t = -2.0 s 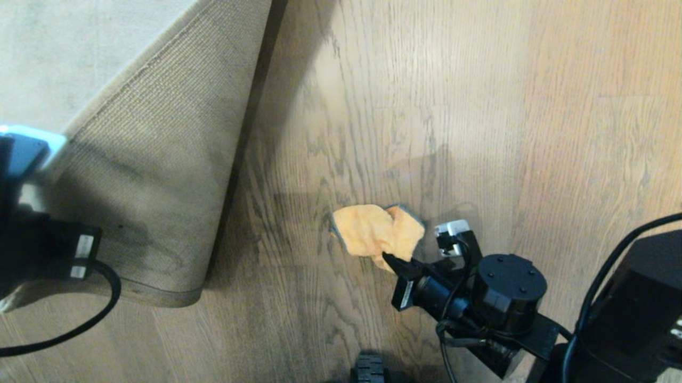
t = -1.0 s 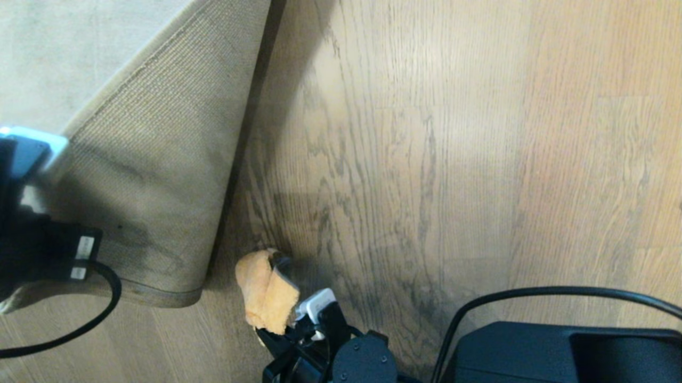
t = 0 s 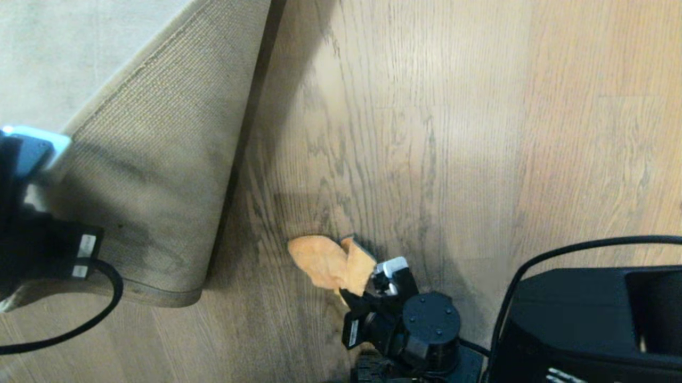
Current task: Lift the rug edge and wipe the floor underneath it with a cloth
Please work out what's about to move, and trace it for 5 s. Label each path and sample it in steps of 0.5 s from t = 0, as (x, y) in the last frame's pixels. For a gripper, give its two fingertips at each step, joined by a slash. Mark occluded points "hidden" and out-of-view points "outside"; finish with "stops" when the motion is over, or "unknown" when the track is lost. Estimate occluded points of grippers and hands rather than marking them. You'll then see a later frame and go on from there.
orange cloth: (334, 265) (328, 264) (323, 263) (261, 285) (280, 278) (309, 263) (356, 237) (371, 232) (311, 248) (270, 259) (303, 249)
right gripper: (339, 292)/(344, 288) (327, 294)/(332, 291) (314, 297)/(320, 294) (249, 327)/(256, 323) (279, 309)/(284, 306) (316, 285)/(321, 283) (360, 258)/(366, 255) (364, 259)/(370, 256) (299, 280)/(305, 278) (256, 295)/(262, 292) (299, 280)/(305, 277)

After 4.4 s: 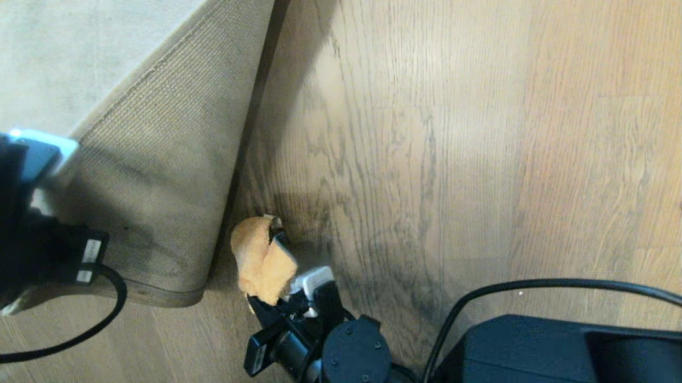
orange cloth: (263, 261) (296, 251) (329, 241) (363, 232) (403, 228) (446, 240) (495, 234) (533, 215) (603, 191) (616, 239) (628, 286)
right gripper: (247, 298)/(254, 295) (290, 283)/(296, 280) (333, 269)/(339, 266) (375, 256)/(380, 252) (404, 259)/(409, 255) (445, 271)/(450, 267) (495, 265)/(500, 262) (531, 249)/(536, 245) (600, 222)/(606, 218) outside outside

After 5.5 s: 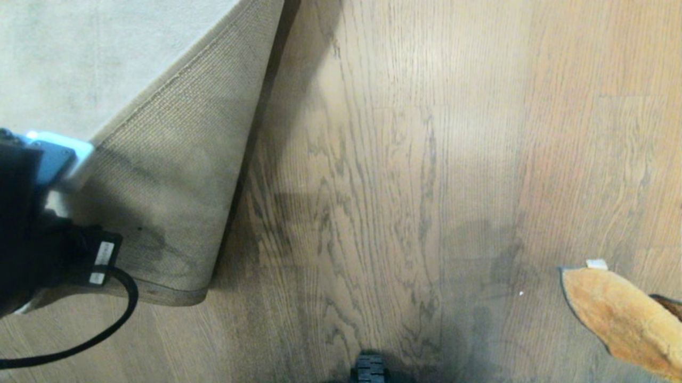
orange cloth: (639, 330) (635, 344) (633, 355) (647, 348) (661, 340) stops
light grey rug: (126, 143) (126, 143) (126, 142) (126, 142) (127, 141) (131, 138) (137, 135) (138, 135) (142, 133) (159, 130) (163, 130)
left gripper: (68, 222)/(72, 229) (68, 222)/(72, 229) (69, 222)/(73, 229) (72, 221)/(76, 227) (76, 220)/(80, 226) (95, 214)/(100, 219) (118, 208)/(123, 212) (118, 216)/(137, 221) (90, 216)/(159, 224) (126, 216)/(180, 221) (160, 199)/(186, 204)

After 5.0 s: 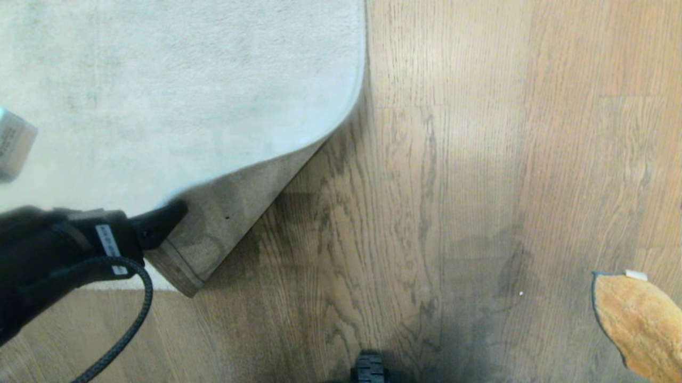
light grey rug: (163, 130) (176, 138) (184, 144) stops
left gripper: (160, 199)/(186, 204) (172, 188)/(189, 190) (194, 199)/(206, 199) (198, 233)/(230, 233) (210, 278)/(241, 281) (229, 323)/(250, 328) (245, 338)/(261, 343) (269, 315)/(282, 321) (294, 285)/(306, 291) (307, 275)/(319, 281) (312, 270)/(322, 275)

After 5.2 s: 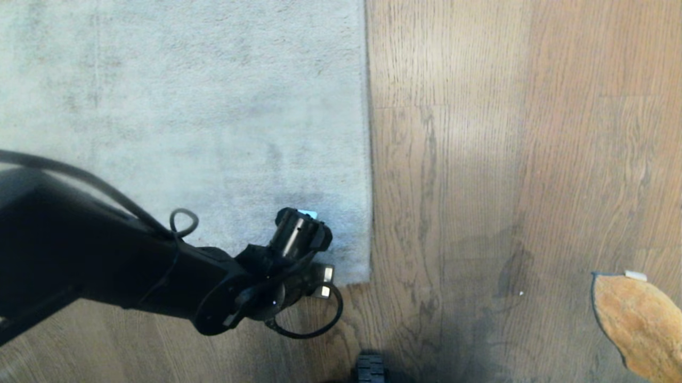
left gripper: (312, 267)/(323, 272) (276, 241)/(291, 252) (192, 265)/(206, 271) (104, 292)/(117, 293) (79, 334)/(92, 335) (59, 377)/(72, 378) outside outside outside outside outside

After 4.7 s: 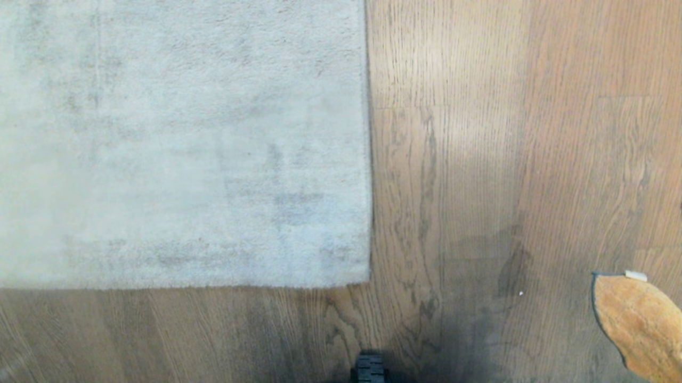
orange cloth: (665, 338) (665, 338) (665, 338) (666, 339) (665, 340) (662, 340) (660, 340) (659, 341) (655, 343) (647, 345) (636, 343)
light grey rug: (184, 144) (184, 144) (184, 144) (186, 143) (173, 143) (148, 143) (130, 143) (123, 143) stops

